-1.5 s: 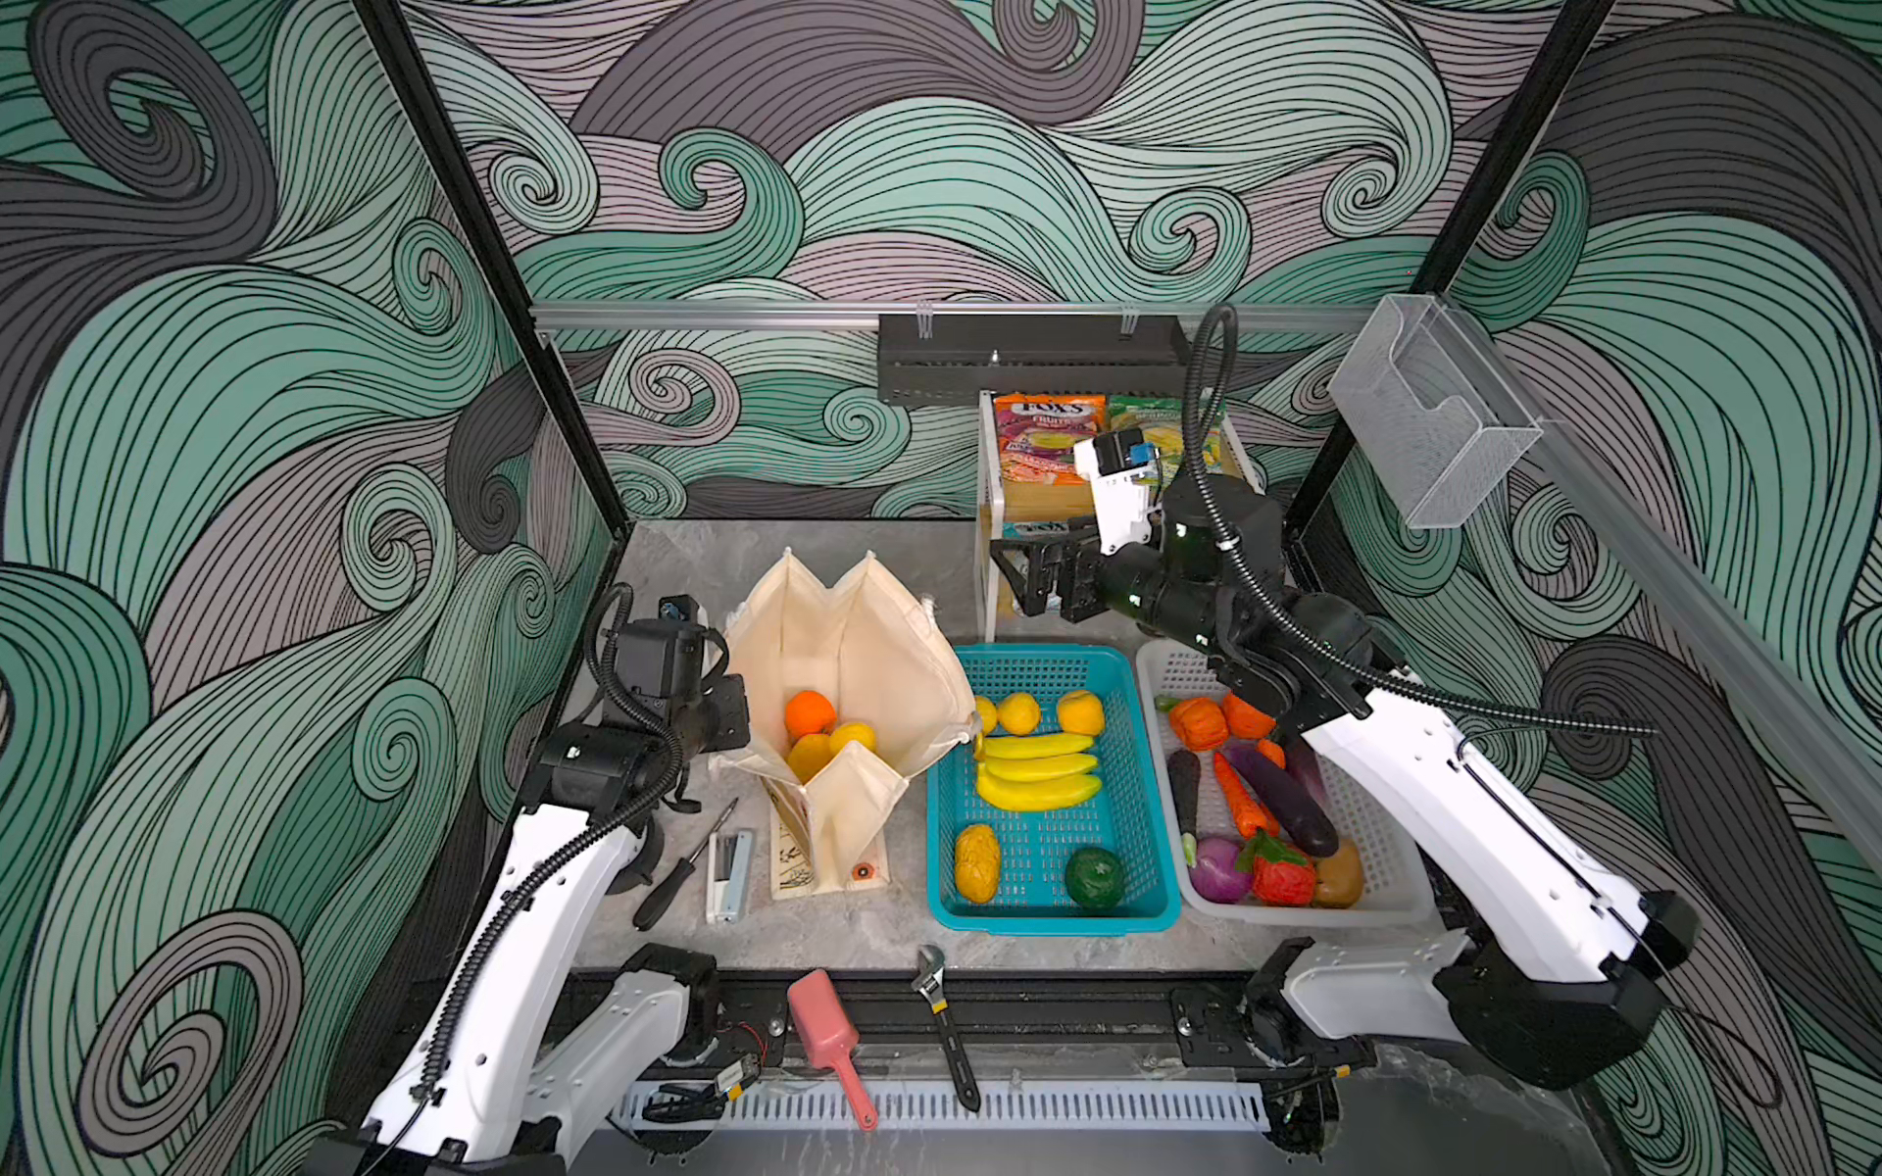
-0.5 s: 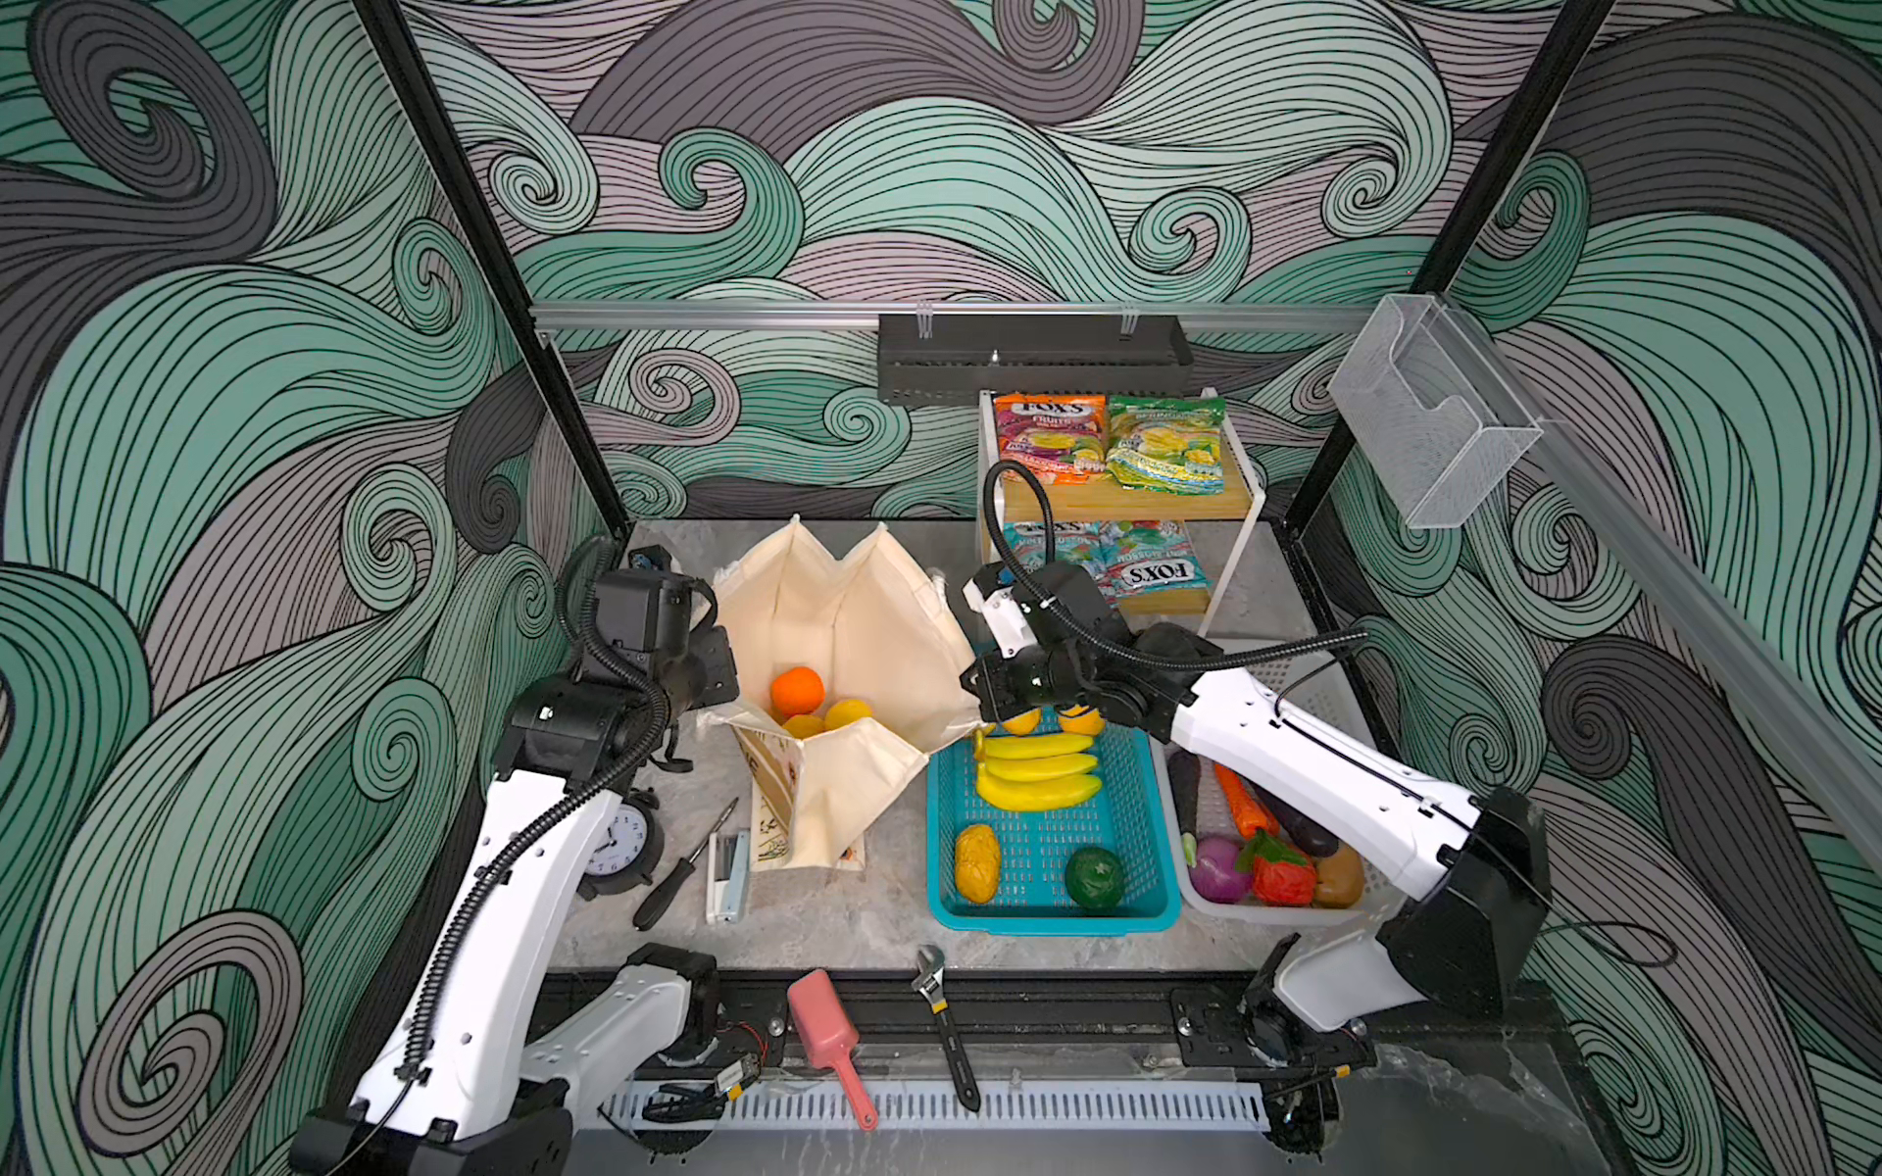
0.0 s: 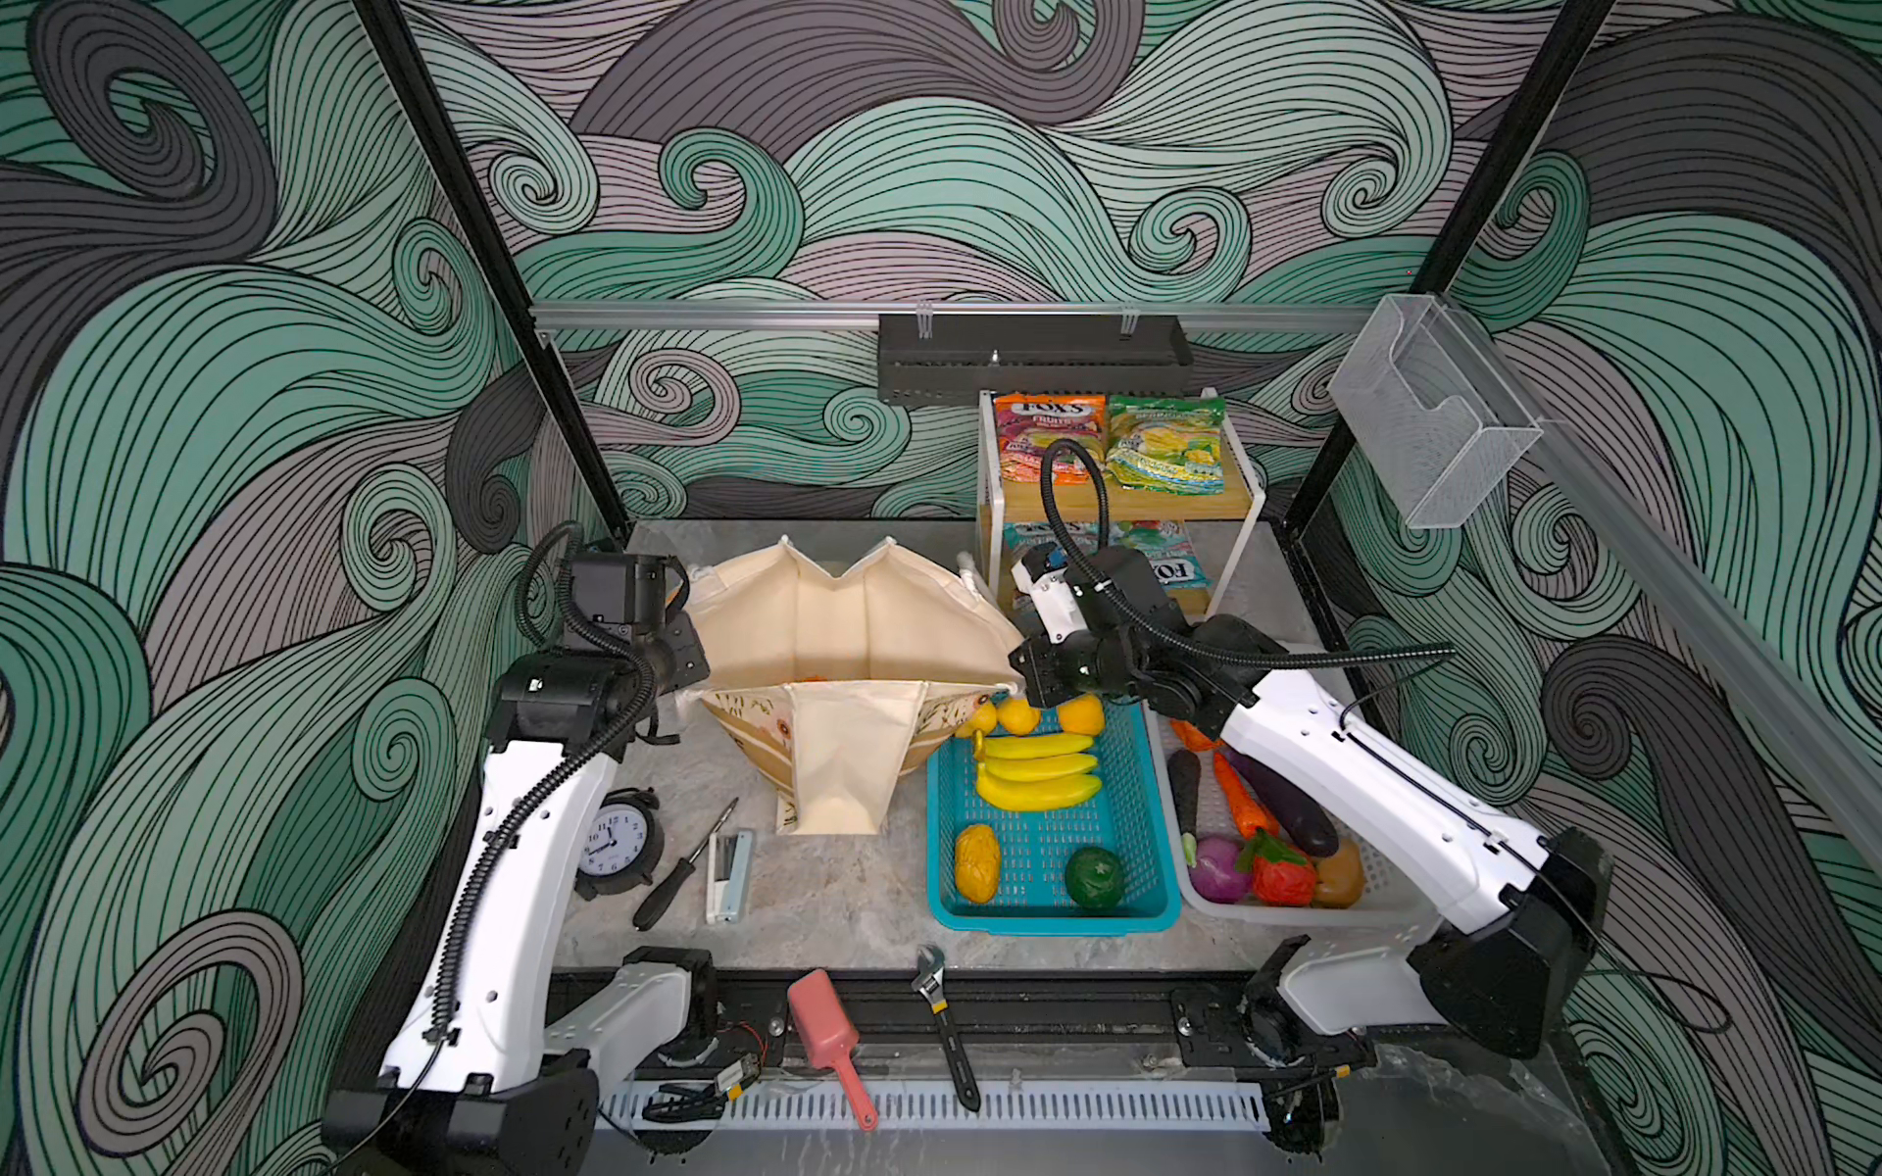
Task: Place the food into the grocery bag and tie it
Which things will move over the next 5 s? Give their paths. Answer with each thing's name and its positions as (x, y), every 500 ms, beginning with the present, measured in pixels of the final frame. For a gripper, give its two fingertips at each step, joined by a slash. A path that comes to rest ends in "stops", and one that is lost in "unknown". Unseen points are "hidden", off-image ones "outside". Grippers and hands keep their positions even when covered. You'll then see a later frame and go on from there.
orange Fox's candy packet: (1050, 438) (1050, 438) (1050, 438) (1050, 438) (1050, 438) (1050, 437) (1052, 443) (1058, 463) (1060, 466) (1067, 462) (1046, 493)
robot's left gripper: (654, 650)/(657, 649) (691, 674)/(693, 673) (711, 682)/(714, 681) stops
robot's right gripper: (1018, 659)/(1019, 658) (968, 662)/(985, 656) (996, 524)/(1067, 511) (1068, 460)/(1131, 464) (1060, 473)/(1110, 480) (1084, 475)/(1096, 479) (1096, 486)/(1097, 486) (1107, 503)/(1128, 512) (1093, 495)/(1120, 508) (1105, 486)/(1106, 487) (1106, 458)/(1108, 459)

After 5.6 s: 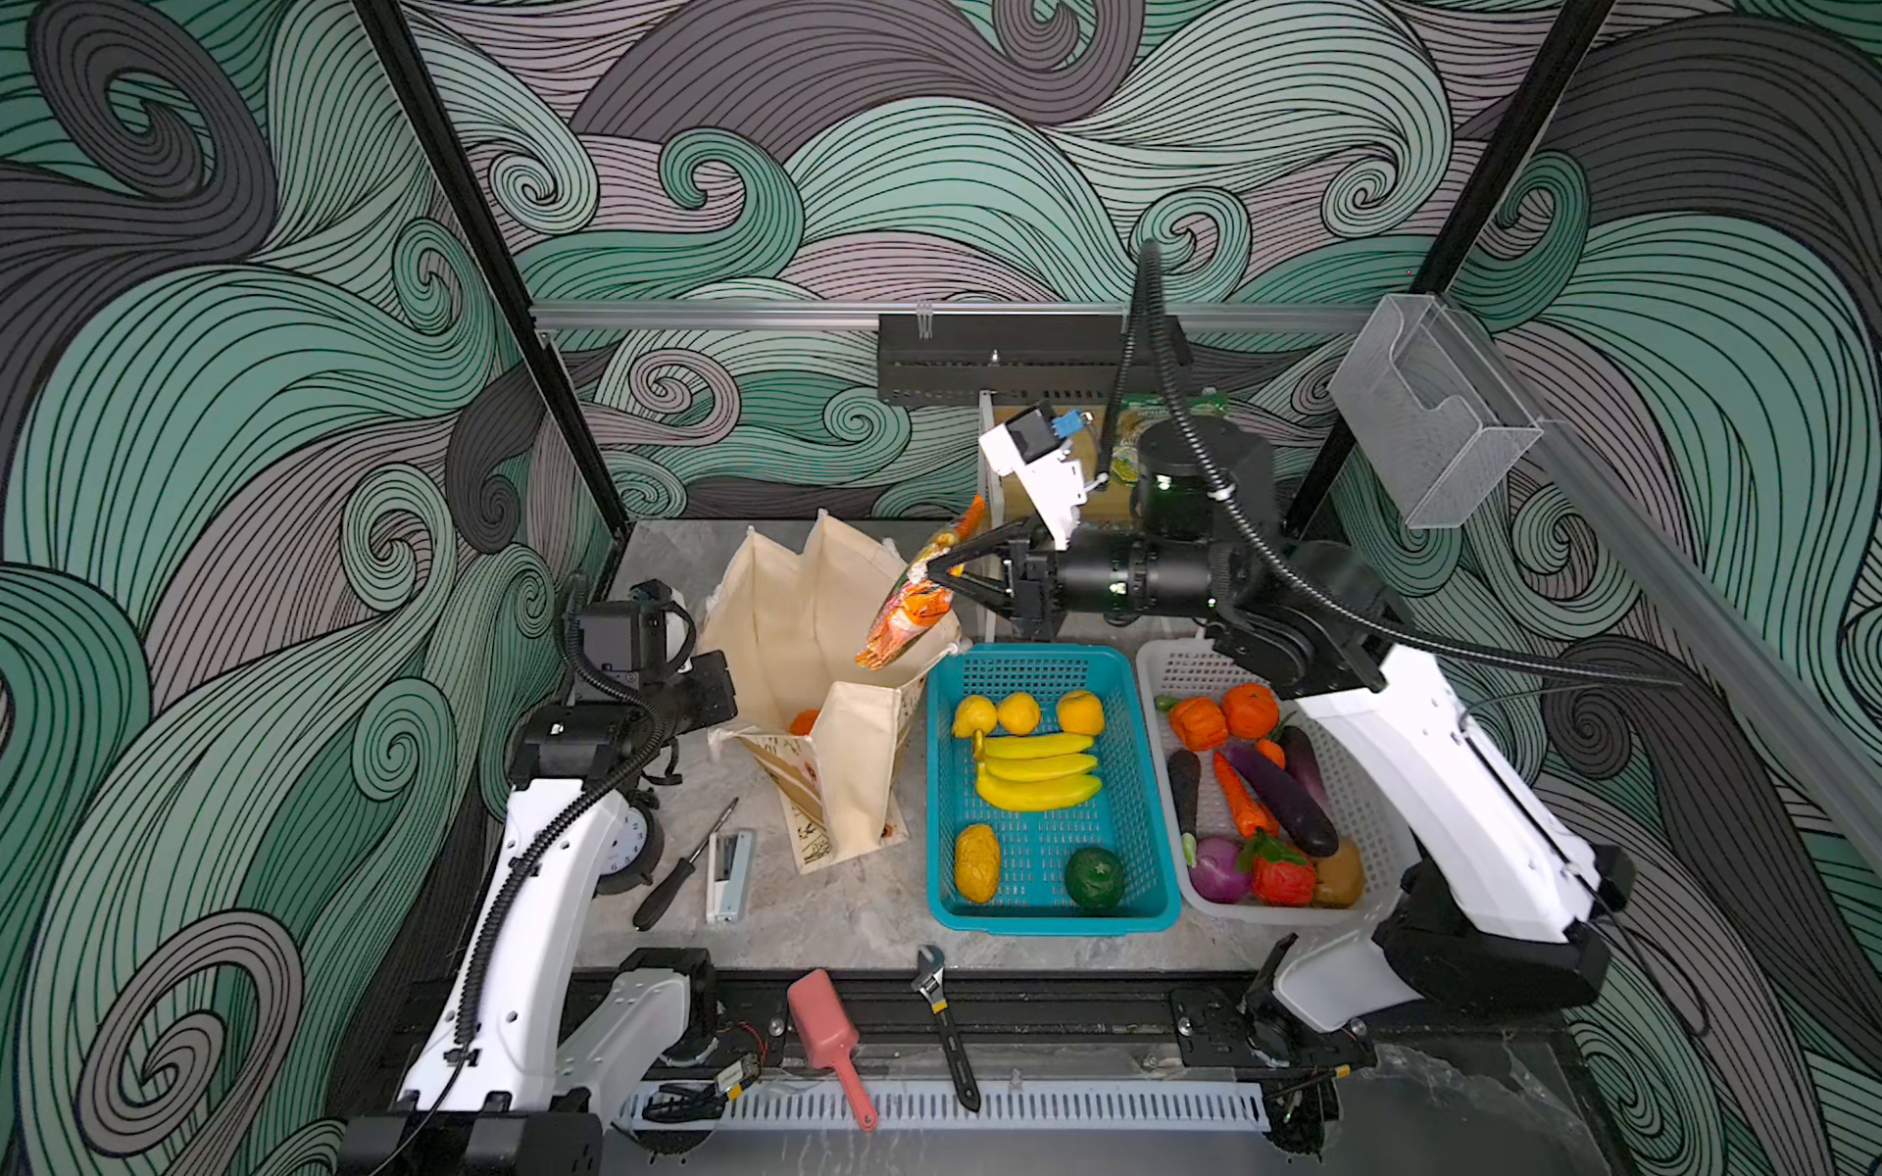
orange Fox's candy packet: (920, 588) (805, 622) (812, 649) (818, 669) (823, 663) (834, 660) (849, 666) (871, 674) stops
robot's right gripper: (933, 565)/(934, 564) (797, 607)/(798, 607) (799, 626)/(801, 625) (825, 651)/(835, 642) (836, 643)/(890, 605) (913, 619)/(976, 597) (935, 663)/(938, 662) (926, 694)/(980, 678) (1115, 514)/(1188, 522) (1178, 474)/(1242, 496) (1180, 468)/(1240, 491)

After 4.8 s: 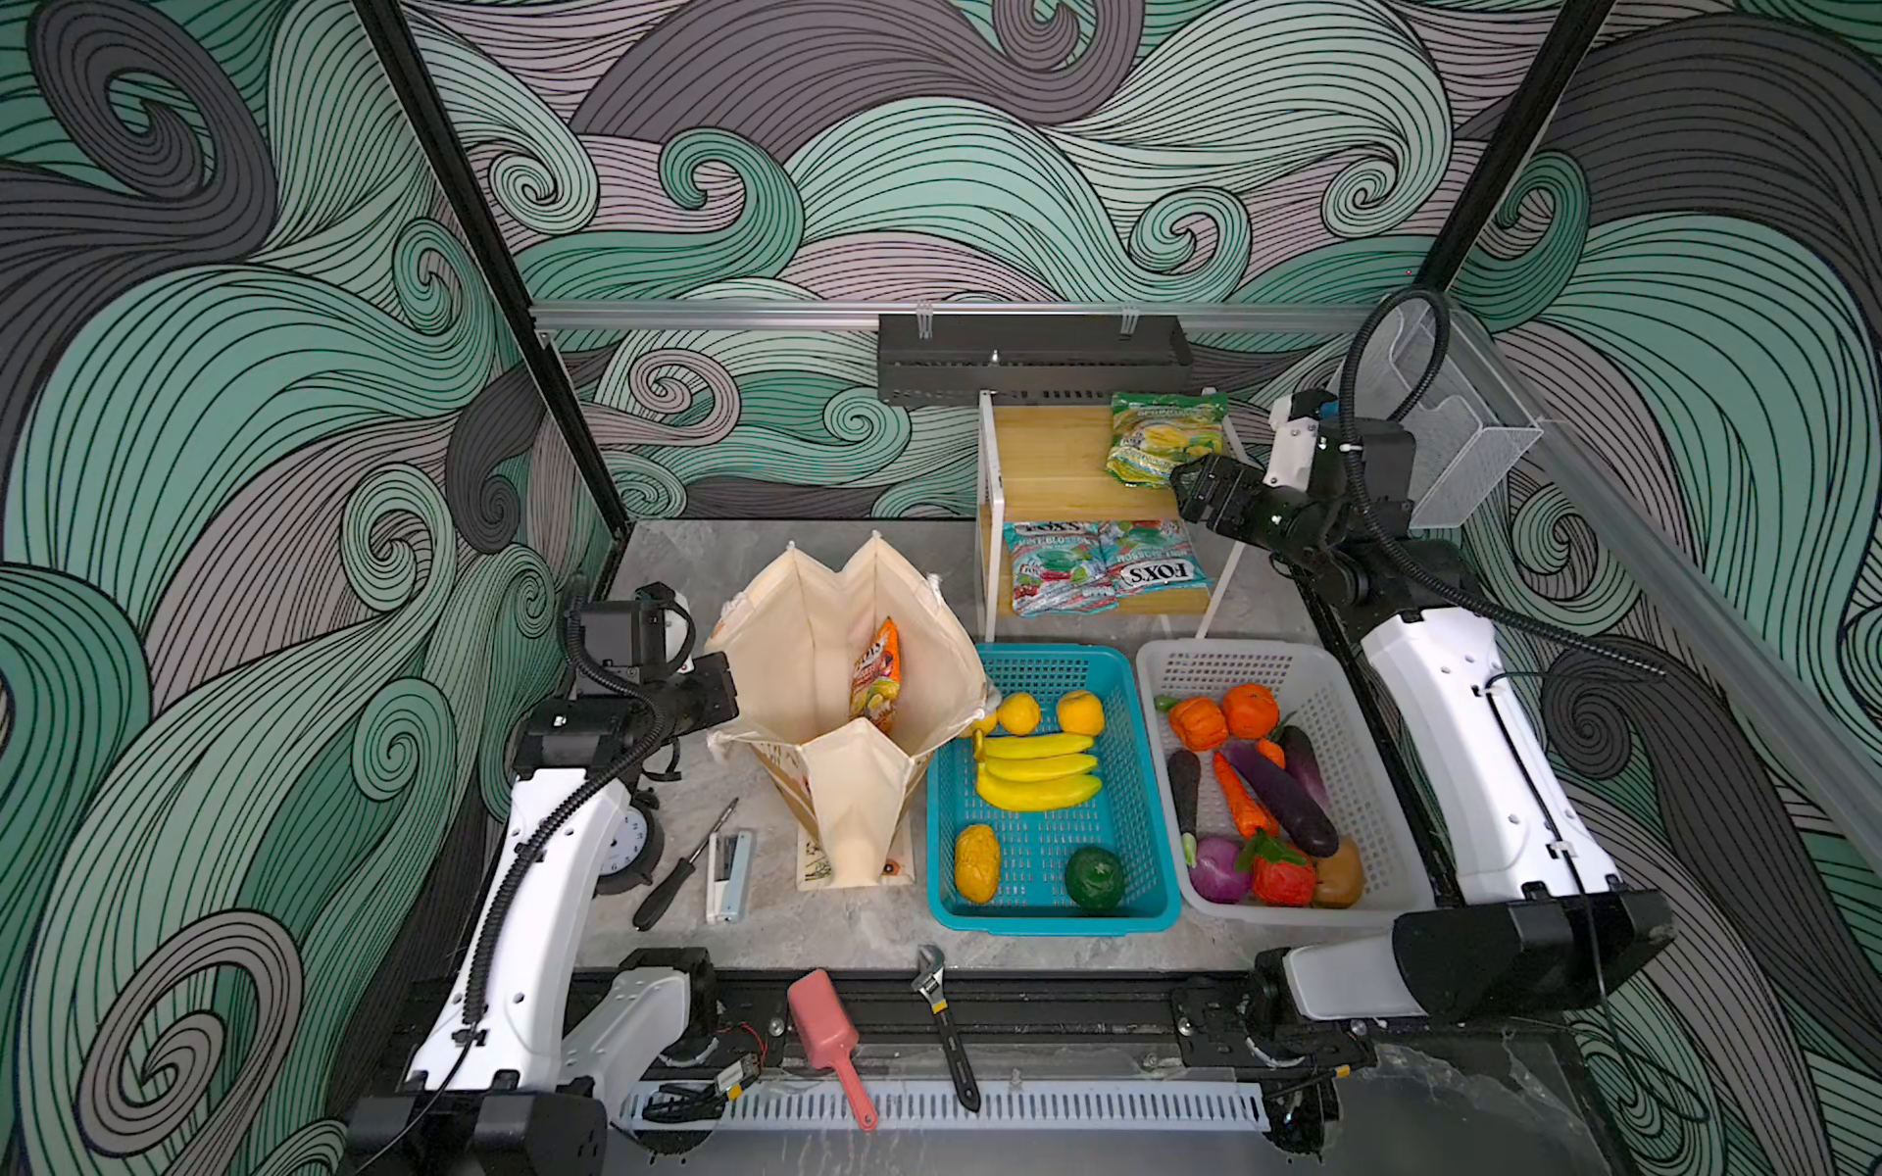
green candy packet: (1165, 444) (1165, 443) (1164, 441) (1162, 444) (1149, 469) (1060, 529) (877, 607) (812, 667) (846, 706) stops
robot's right gripper: (1177, 474)/(1240, 497) (1178, 470)/(1221, 488) (1192, 468)/(1212, 476) (1196, 468)/(1198, 469) (1175, 451)/(1176, 451) (1084, 495)/(1085, 495) (886, 578)/(887, 578) (809, 639)/(810, 638) (859, 719)/(860, 718) (885, 722)/(916, 703) (886, 703)/(956, 661)

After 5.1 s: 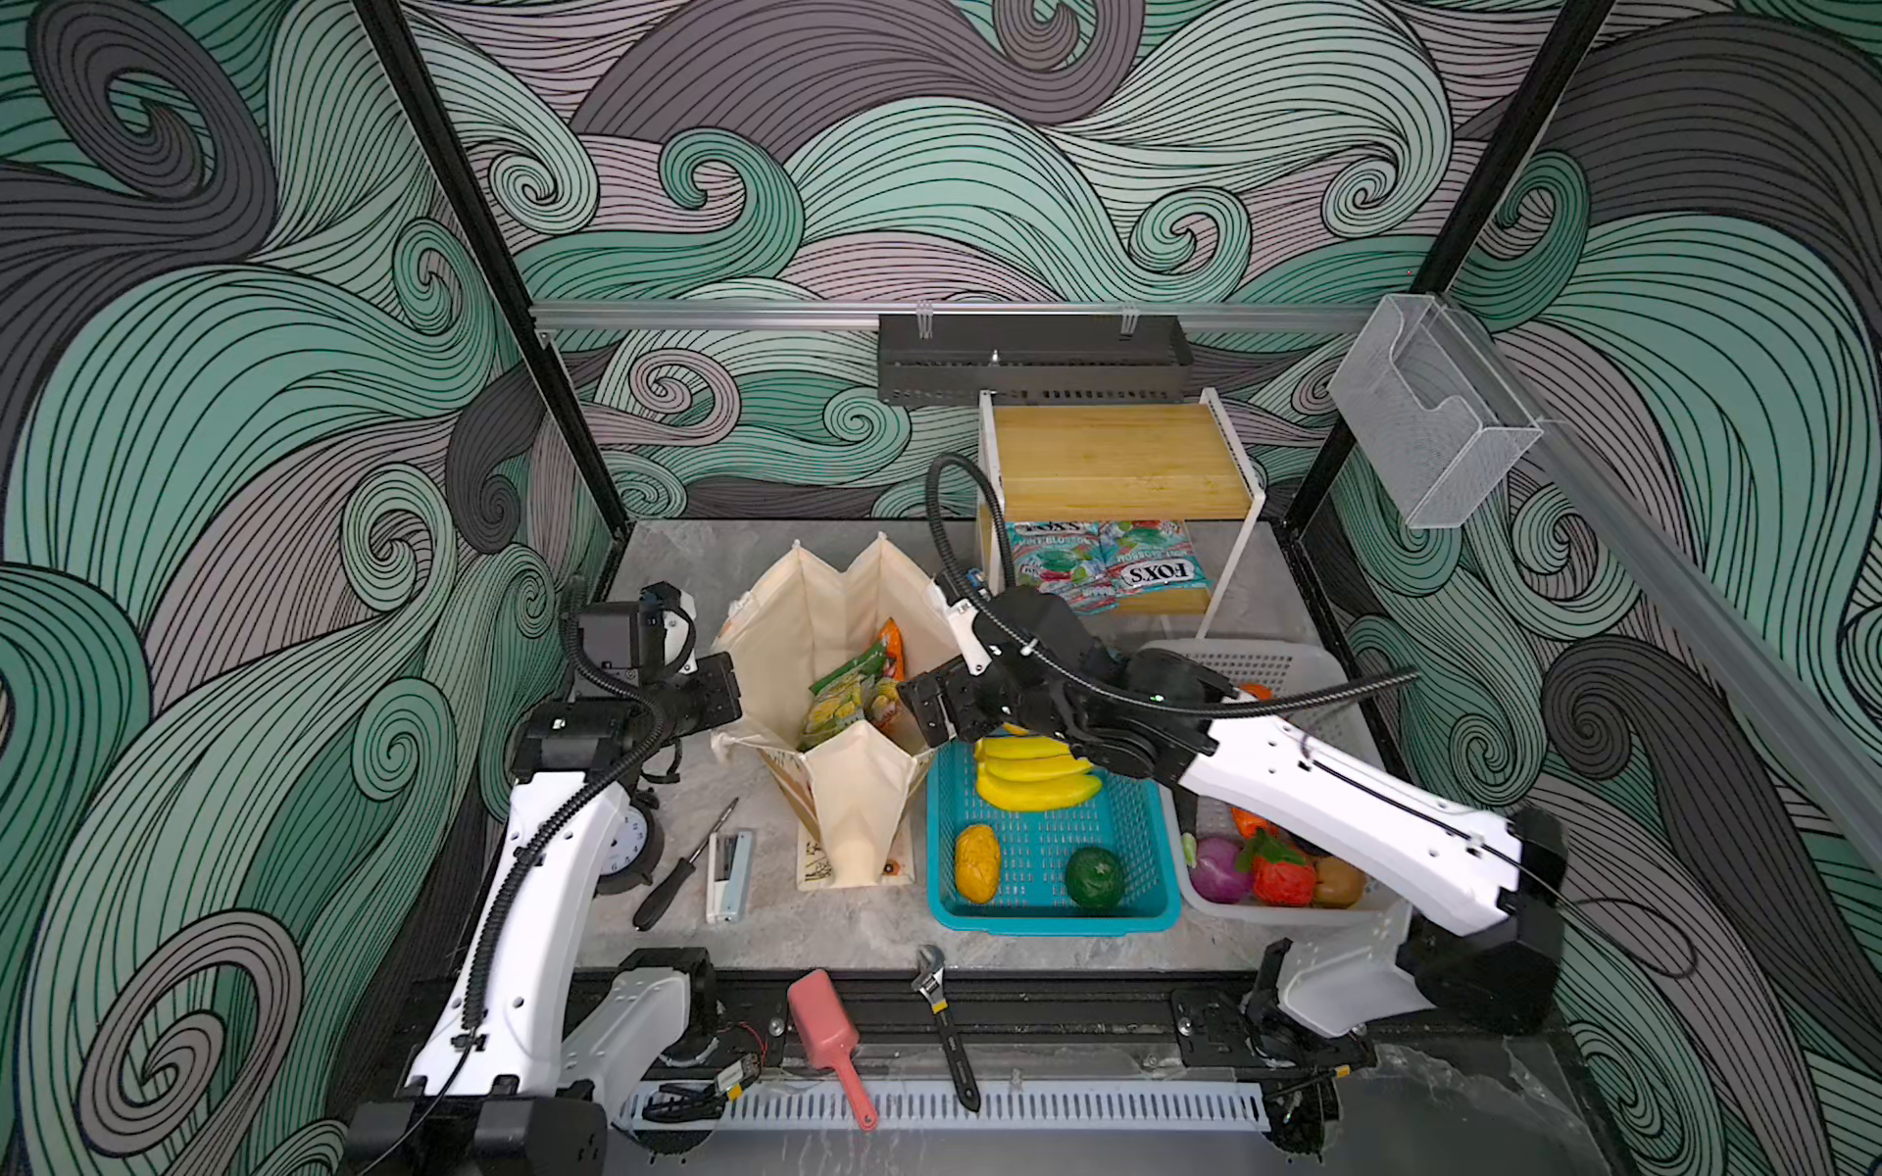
small dark eggplant: (1185, 800) (1185, 800) (1185, 800) (1185, 800) (1185, 800) (1185, 800) (1187, 800) (1188, 799) (1194, 793) (1210, 760) (1187, 694)
robot's right gripper: (902, 689)/(975, 647) (1073, 678)/(1156, 654) (1161, 709)/(1239, 740) (1199, 739)/(1257, 796) (1180, 752)/(1223, 807) (1179, 762)/(1208, 805) (1176, 767)/(1202, 807) (1178, 772)/(1199, 807) (1191, 766)/(1206, 790) (1208, 742)/(1223, 765) (1185, 662)/(1201, 678)

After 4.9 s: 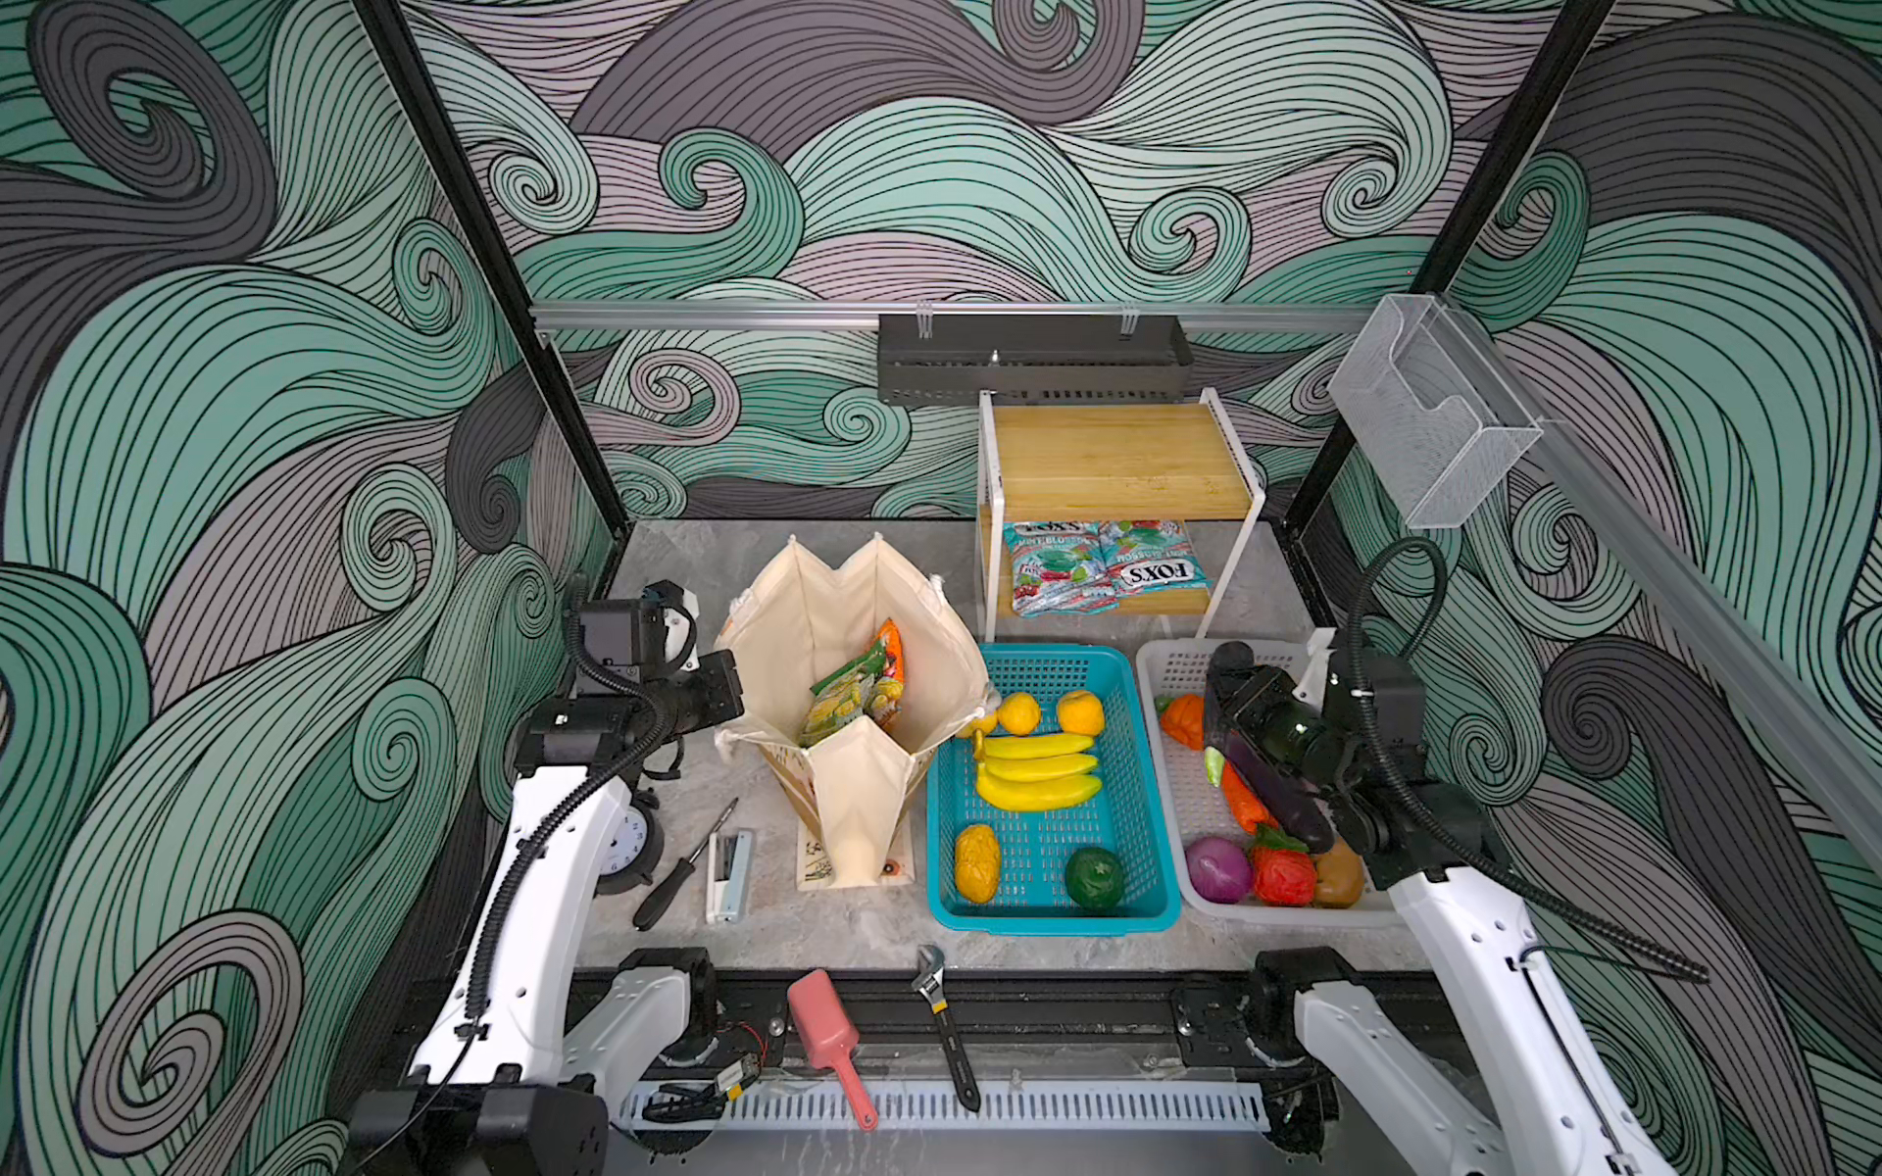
small dark eggplant: (1223, 706) (1044, 647) (862, 641) (841, 685) (815, 691) stops
small orange pumpkin: (1191, 723) (1191, 723) hidden (1191, 723) (1191, 723) hidden hidden (1191, 723) (1191, 723) (1191, 721) (1205, 683)
robot's right gripper: (1211, 675)/(1226, 693) (1022, 621)/(1041, 626) (839, 631)/(864, 623) (840, 702)/(866, 690) (820, 722)/(884, 691) (866, 666)/(941, 633) (1066, 633)/(1151, 631) (1187, 681)/(1251, 731) (1174, 702)/(1226, 758) (1170, 714)/(1201, 749) (1187, 690)/(1214, 721)

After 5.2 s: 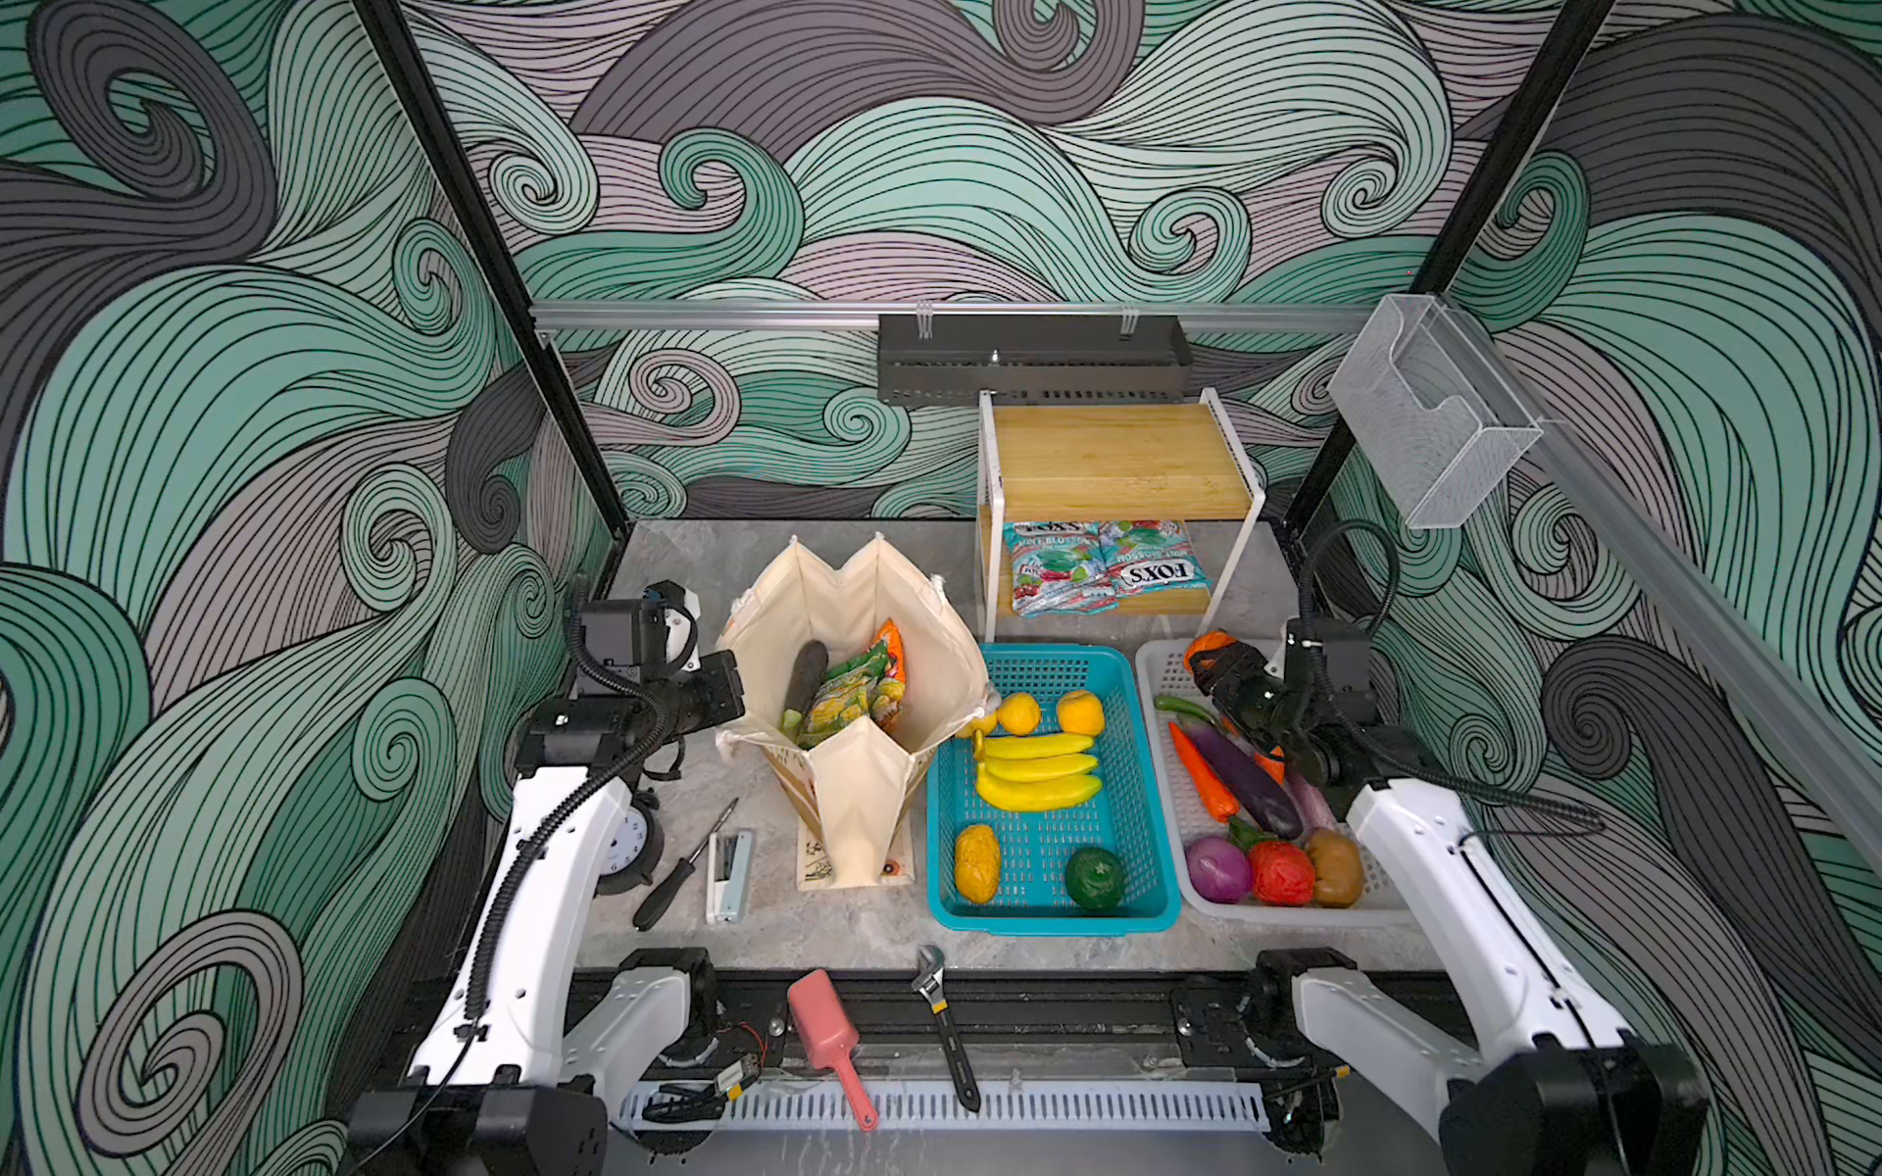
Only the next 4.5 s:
small orange pumpkin: (1214, 659) (1085, 579) (959, 625) (847, 664) (809, 669) (826, 656) stops
robot's right gripper: (1193, 660)/(1219, 688) (1065, 594)/(1090, 601) (862, 636)/(897, 626) (844, 699)/(887, 682) (842, 718)/(906, 687) (906, 680)/(967, 645) (973, 688)/(1042, 653) (946, 689)/(984, 685) (979, 656)/(981, 656) (984, 634)/(986, 634)

